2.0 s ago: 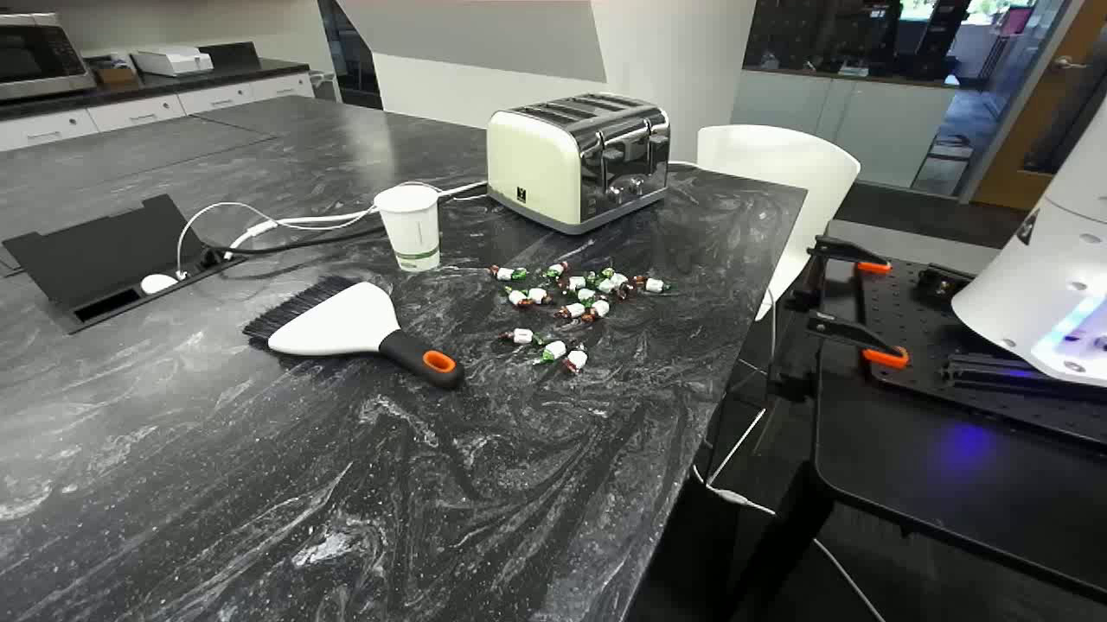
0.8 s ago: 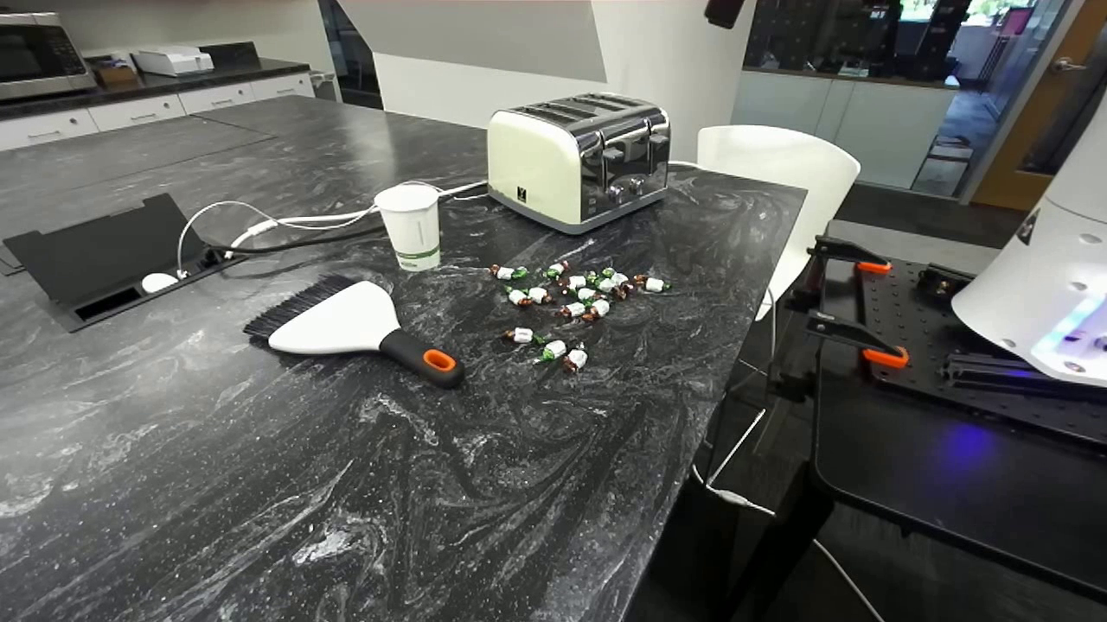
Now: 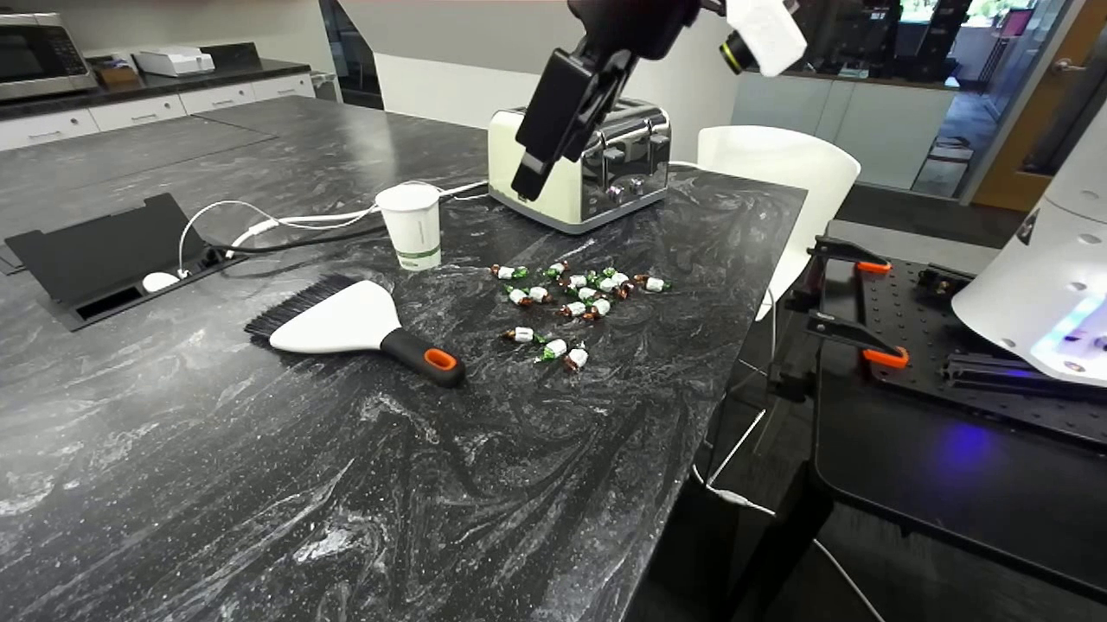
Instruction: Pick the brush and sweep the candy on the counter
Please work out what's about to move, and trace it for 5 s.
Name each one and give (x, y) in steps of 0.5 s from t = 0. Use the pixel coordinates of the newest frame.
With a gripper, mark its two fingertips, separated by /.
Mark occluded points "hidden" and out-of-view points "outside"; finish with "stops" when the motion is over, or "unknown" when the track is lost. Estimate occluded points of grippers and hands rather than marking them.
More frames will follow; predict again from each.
white hand brush with black handle: (349, 327) (349, 327) (349, 327) (349, 327) (349, 327) (349, 327) (349, 327) (349, 327) (351, 325) (333, 305) (317, 263)
gripper: (562, 155)/(524, 189) (550, 159)/(510, 192) (544, 157)/(492, 201) (504, 291)/(453, 345) (440, 347)/(371, 392) (424, 313)/(356, 352) (436, 315)/(377, 356) (443, 330)/(389, 370) (420, 341)/(396, 358) (410, 332)/(386, 348) (381, 259)/(353, 273)

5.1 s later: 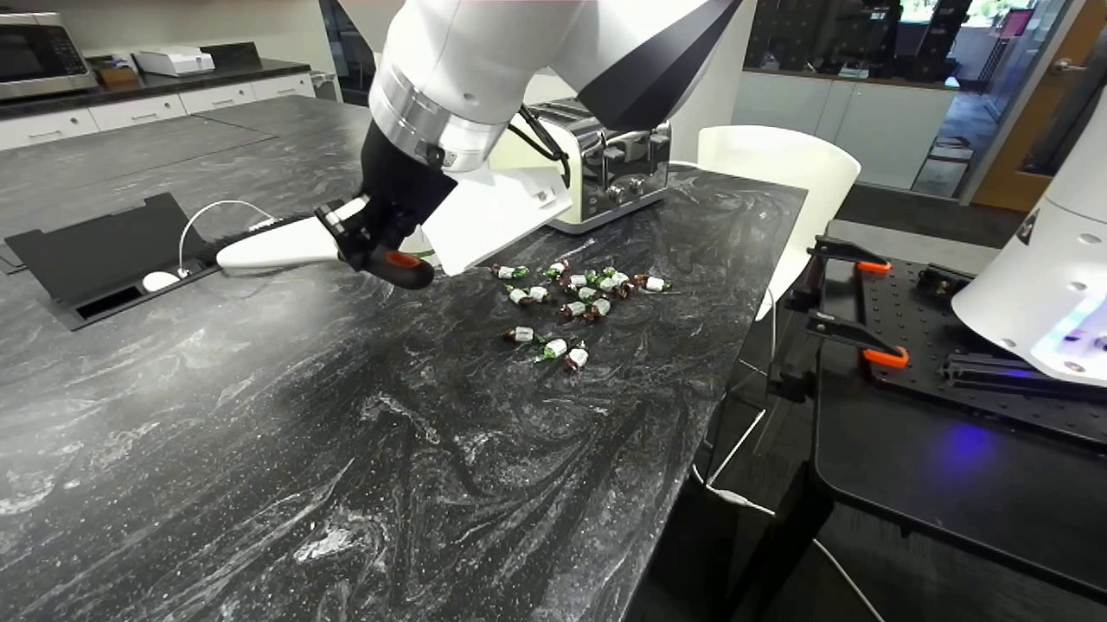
white hand brush with black handle: (315, 249) (374, 256) (465, 228) (499, 232) (532, 237) (569, 238) (619, 226) (609, 185) (560, 179) (519, 187) (535, 216)
white paper cup: (412, 226) (415, 224) (445, 213) stops
gripper: (383, 251)/(355, 264) (433, 244)/(410, 259) (511, 206)/(493, 220) (551, 177)/(533, 189) (571, 199)/(553, 212) (606, 209)/(590, 221) (660, 188)/(646, 201) (673, 151)/(661, 163) (618, 115)/(615, 128) (573, 111)/(579, 127) (575, 120)/(586, 139)

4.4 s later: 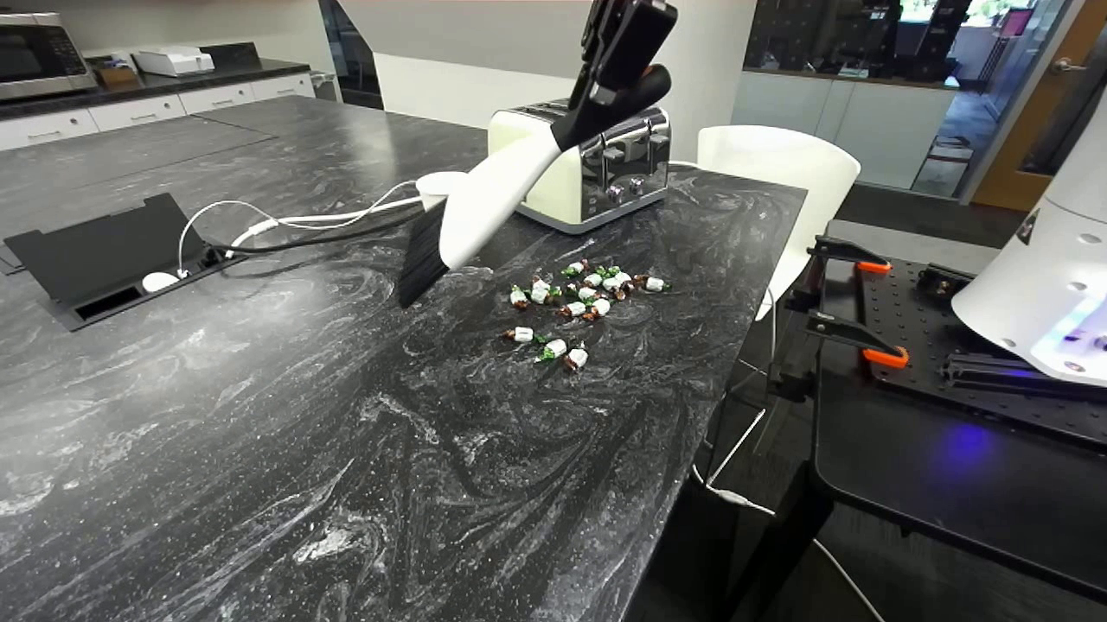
white hand brush with black handle: (515, 181) (531, 210) (548, 239) (563, 260) (580, 242) (611, 215) (630, 206) (611, 220) (592, 234) (585, 249) (596, 250)
pile of wrapped candies: (579, 302) (579, 302) (579, 302) (581, 302) (592, 297) (607, 288) (621, 278) stops
gripper: (576, 110)/(582, 125) (574, 118)/(584, 137) (580, 145)/(596, 164) (593, 183)/(613, 199) (608, 165)/(627, 179) (636, 149)/(653, 160) (656, 131)/(674, 141) (645, 109)/(667, 117) (634, 133)/(661, 146) (628, 155)/(654, 173) (631, 167)/(656, 184)

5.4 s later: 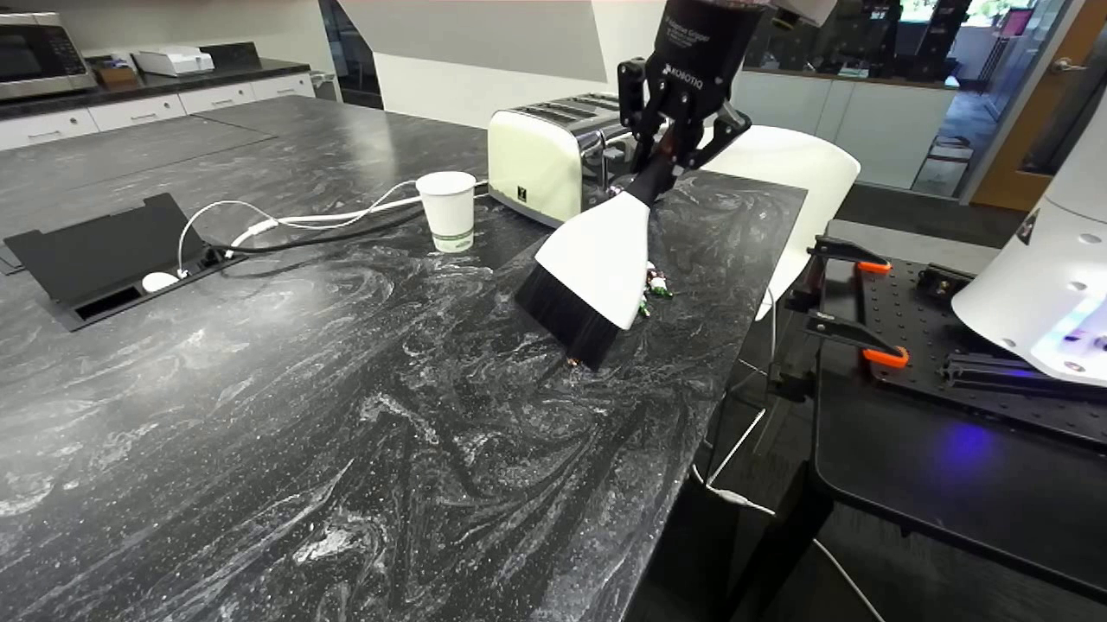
white hand brush with black handle: (604, 254) (619, 228) (632, 215) (613, 215) (537, 228) (482, 279) (439, 343) (396, 407) (383, 427) stops
wrapped candy: (578, 354) (598, 319) (614, 305) (616, 312) (616, 314) hidden hidden hidden hidden hidden (616, 314)
gripper: (636, 170)/(660, 187) (647, 152)/(669, 166) (662, 136)/(684, 149) (650, 131)/(673, 143) (595, 128)/(614, 145) (528, 183)/(535, 205) (484, 251)/(479, 275) (481, 374)/(475, 404) (480, 408)/(473, 445) (464, 281)/(443, 350) (555, 161)/(547, 217)

